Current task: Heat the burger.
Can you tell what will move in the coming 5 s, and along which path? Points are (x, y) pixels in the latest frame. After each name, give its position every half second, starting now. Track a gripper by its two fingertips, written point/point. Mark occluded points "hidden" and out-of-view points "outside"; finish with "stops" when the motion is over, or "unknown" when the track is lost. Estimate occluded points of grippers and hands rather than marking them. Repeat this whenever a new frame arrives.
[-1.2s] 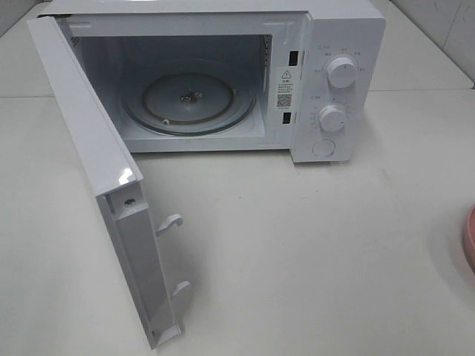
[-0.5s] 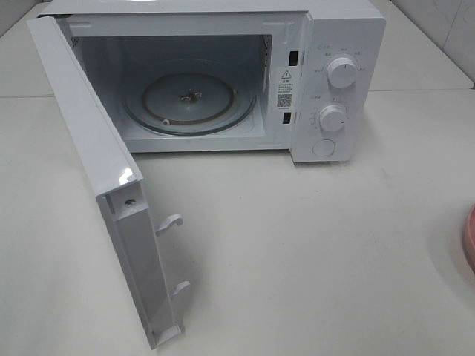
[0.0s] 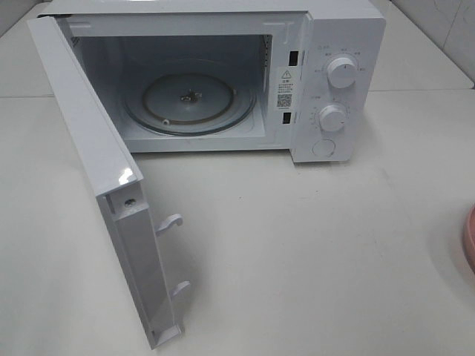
white microwave door: (105, 177) (105, 177) (105, 177) (105, 177) (125, 162) (157, 135) (165, 119) (172, 103) (177, 93) stops
black robot gripper: outside outside outside outside (54, 113)/(46, 147) (109, 109)/(102, 140) (156, 105)/(154, 132) (202, 100)/(206, 125) (240, 98)/(251, 123) (265, 102)/(283, 131) (222, 101)/(234, 140)

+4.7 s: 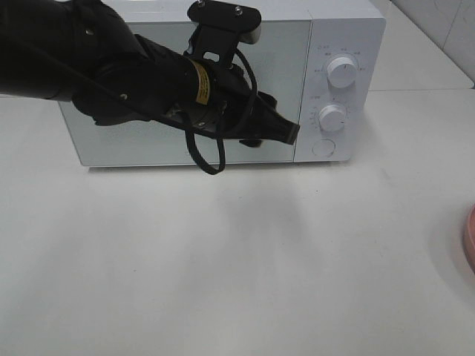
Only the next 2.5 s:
black robot gripper: (275, 103)/(296, 134) (186, 99)/(193, 144) (97, 95)/(89, 154) outside outside outside

